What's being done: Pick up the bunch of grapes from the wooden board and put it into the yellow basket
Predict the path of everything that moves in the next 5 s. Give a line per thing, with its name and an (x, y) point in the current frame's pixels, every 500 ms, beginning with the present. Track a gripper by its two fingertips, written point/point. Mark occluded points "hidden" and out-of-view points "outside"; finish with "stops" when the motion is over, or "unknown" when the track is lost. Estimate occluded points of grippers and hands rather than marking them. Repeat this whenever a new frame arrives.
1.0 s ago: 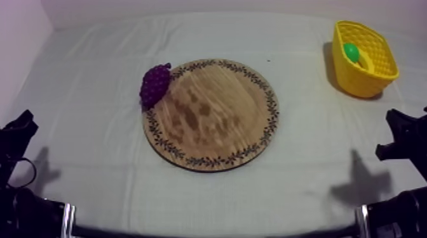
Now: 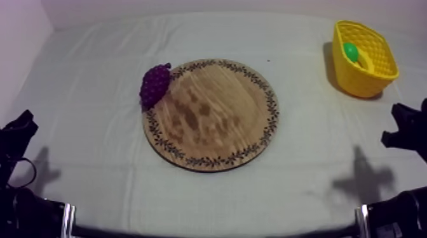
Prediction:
robot's right gripper: (399, 112)/(399, 112) (405, 50)/(405, 50) outside outside (201, 54)/(201, 54) (171, 65)/(189, 63) (145, 69)/(190, 65) (139, 79)/(183, 75) (140, 80)/(180, 77) (141, 83)/(173, 79) (150, 76)/(174, 73)

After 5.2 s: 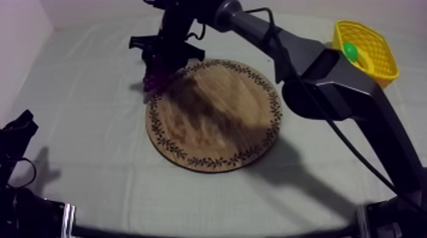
bunch of purple grapes: (157, 75) (190, 59) (251, 49) (310, 52) (333, 57) (357, 63) stops
robot's right gripper: (155, 68)/(178, 65) (182, 50)/(206, 48) (245, 49)/(269, 48) (327, 32)/(350, 36) (382, 29)/(401, 38) (372, 32)/(404, 46) (386, 16)/(418, 32) (415, 12)/(424, 17) (420, 48)/(421, 48) (397, 110)/(397, 110) (390, 120)/(391, 120)

